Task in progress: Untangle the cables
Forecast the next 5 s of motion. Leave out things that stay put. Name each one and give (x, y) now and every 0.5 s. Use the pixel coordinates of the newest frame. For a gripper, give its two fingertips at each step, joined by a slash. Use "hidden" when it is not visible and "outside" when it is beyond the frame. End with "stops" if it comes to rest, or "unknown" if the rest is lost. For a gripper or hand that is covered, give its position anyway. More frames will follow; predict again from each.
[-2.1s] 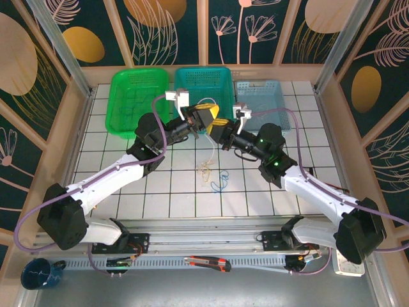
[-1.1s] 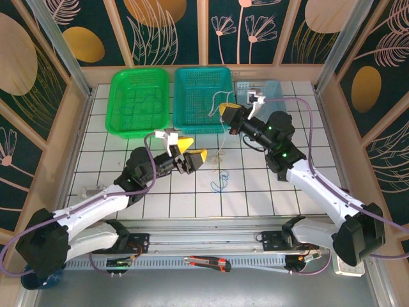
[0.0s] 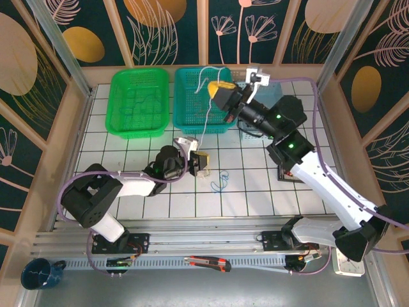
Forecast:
long white cable: (208, 100) (236, 90) (264, 80) (271, 91) (260, 105) (259, 109) stops
blue cable: (220, 182) (220, 182) (220, 182) (220, 182) (220, 182) (220, 182) (220, 182) (220, 182) (221, 180) (224, 162) (226, 144)
looped yellow cable: (203, 171) (202, 175) (202, 179) stops
short yellow cable: (203, 171) (202, 175) (202, 179) stops
robot's left gripper: (207, 155)/(209, 156) (202, 166)/(205, 168) (199, 159)/(209, 164) (196, 147)/(210, 153) (194, 142)/(209, 147) (188, 149)/(205, 151) (185, 152)/(203, 154) (187, 146)/(205, 148) (187, 147)/(205, 148) (187, 146)/(205, 148) (194, 148)/(208, 148)
robot's right gripper: (210, 85)/(210, 85) (243, 53)/(243, 53) (273, 42)/(273, 42) (271, 70)/(271, 70) (261, 86)/(273, 92) (234, 120)/(246, 123) (222, 166)/(233, 166) (226, 181)/(234, 182) (222, 182)/(225, 183) (224, 161)/(224, 161) (231, 142)/(232, 142)

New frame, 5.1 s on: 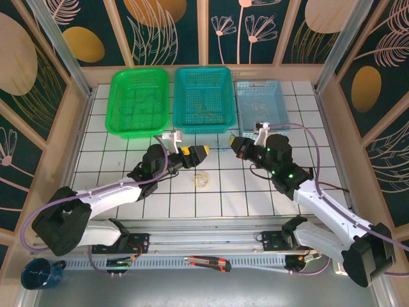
blue cable: (226, 143) (224, 136) (219, 139) (217, 137) (211, 141) (211, 140) (211, 138) (212, 137) (212, 135) (206, 131) (185, 95)
robot's left gripper: (196, 148)/(207, 147) (200, 136)/(203, 134) (210, 138)/(210, 134) (209, 142)/(209, 137) (209, 142)/(210, 137) (208, 137)/(208, 137) (208, 126)/(208, 126) (209, 123)/(209, 123) (210, 122)/(210, 122) (187, 103)/(187, 103) (159, 77)/(159, 77)
robot's right gripper: (231, 140)/(231, 140) (230, 130)/(230, 130) (223, 134)/(223, 135) (222, 132)/(222, 132) (216, 137)/(216, 137) (214, 138)/(214, 138) (229, 137)/(240, 138) (215, 144)/(225, 142) (208, 141)/(218, 139) (215, 150)/(215, 150) (215, 154)/(220, 154)

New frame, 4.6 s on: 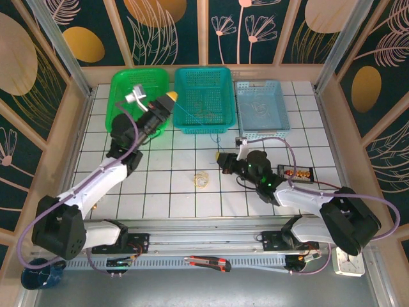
blue cable: (204, 130) (180, 86) (151, 85) (142, 95) (144, 102) (149, 104) stops
looped yellow cable: (201, 180) (201, 180) (201, 180) (201, 180) (201, 180) (201, 180) (201, 180) (202, 172) (206, 162) (206, 165) (208, 170)
short yellow cable: (201, 180) (201, 180) (201, 180) (201, 180) (201, 180) (201, 180) (201, 180) (202, 172) (206, 162) (206, 165) (208, 170)
small coiled white cable: (201, 180) (201, 180) (201, 180) (201, 180) (201, 180) (201, 180) (201, 180) (203, 174) (206, 166) (206, 169) (208, 174)
robot's left gripper: (176, 94)/(176, 94) (157, 72)/(157, 72) (137, 56)/(137, 56) (129, 68)/(130, 68) (126, 85)/(143, 79) (139, 101)/(152, 93) (163, 154)/(175, 147) (169, 155)/(180, 148) (192, 161)/(199, 159) (201, 157)/(202, 157) (202, 152)/(202, 152)
robot's right gripper: (217, 154)/(217, 154) (212, 151)/(220, 151) (215, 149)/(224, 149) (222, 154)/(233, 154) (224, 157)/(235, 158) (220, 165)/(233, 165) (206, 179)/(215, 177) (208, 172)/(208, 172) (212, 163)/(212, 163) (212, 165)/(213, 165) (214, 168)/(214, 168)

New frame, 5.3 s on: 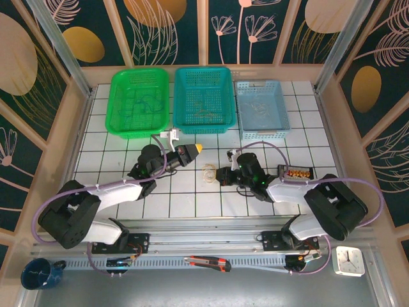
looped yellow cable: (209, 173) (209, 172) (209, 171) (209, 168) (209, 162) (210, 161) (211, 162) (211, 160) (210, 157) (210, 151) (210, 150)
short yellow cable: (209, 173) (209, 172) (209, 171) (209, 170) (211, 166) (212, 164) (214, 166) (214, 164) (213, 159) (212, 150) (210, 148)
robot's left gripper: (201, 146)/(201, 146) (195, 158)/(203, 158) (204, 166)/(207, 166) (205, 158)/(205, 158) (205, 154)/(205, 154) (207, 154)/(207, 154) (208, 153)/(208, 153) (208, 152)/(209, 152) (209, 148)/(209, 148) (210, 151)/(211, 152) (188, 155)/(199, 160)
robot's right gripper: (216, 173)/(216, 173) (215, 173)/(215, 173) (215, 171)/(215, 171) (215, 173)/(215, 173) (215, 173)/(221, 173) (219, 152)/(228, 151) (213, 153)/(220, 151) (212, 155)/(220, 152) (207, 152)/(214, 150) (215, 144)/(215, 144) (216, 142)/(216, 142)

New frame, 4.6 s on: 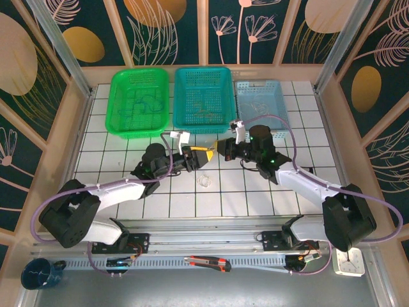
looped yellow cable: (210, 150) (209, 151) (208, 151) (208, 151) (206, 157) (201, 166) (200, 161) (199, 155) (199, 152) (200, 150) (200, 146)
short yellow cable: (212, 148) (210, 148) (208, 147) (206, 146) (216, 139) (225, 126) (217, 123) (209, 119) (204, 117) stops
robot's left gripper: (207, 150)/(212, 153) (188, 157)/(199, 161) (198, 157)/(208, 163) (204, 153)/(211, 156) (203, 164)/(203, 164) (200, 171)/(200, 171) (198, 166)/(198, 166) (195, 160)/(195, 160) (199, 153)/(199, 153) stops
robot's right gripper: (215, 143)/(215, 143) (215, 141)/(215, 141) (214, 139)/(214, 139) (207, 143)/(207, 143) (226, 129)/(226, 129) (232, 126)/(232, 126) (218, 110)/(218, 110) (210, 110)/(219, 113) (197, 137)/(207, 133) (199, 142)/(205, 139) (203, 142)/(203, 142)

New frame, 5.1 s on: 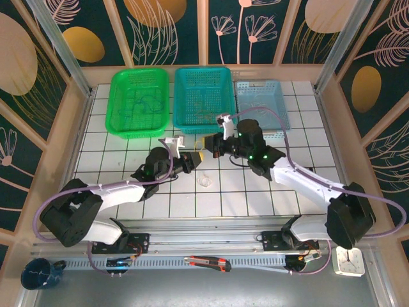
looped yellow cable: (199, 146) (201, 129) (201, 127) (194, 130) (189, 127) (193, 119) (203, 109) (203, 115) stops
robot's left gripper: (201, 154)/(203, 154) (197, 157)/(203, 157) (195, 141)/(200, 143) (193, 133)/(196, 134) (188, 136)/(191, 134) (181, 149)/(186, 146) (176, 150)/(187, 146) (175, 152)/(189, 148) (180, 155)/(195, 153) (181, 157)/(196, 155) (183, 159)/(197, 157)
robot's right gripper: (202, 139)/(202, 139) (206, 123)/(206, 123) (207, 122)/(208, 122) (202, 124)/(202, 124) (195, 125)/(195, 125) (206, 100)/(206, 100) (207, 99)/(208, 100) (205, 104)/(214, 107) (214, 171)/(221, 169) (211, 181)/(216, 179) (209, 180)/(209, 180)

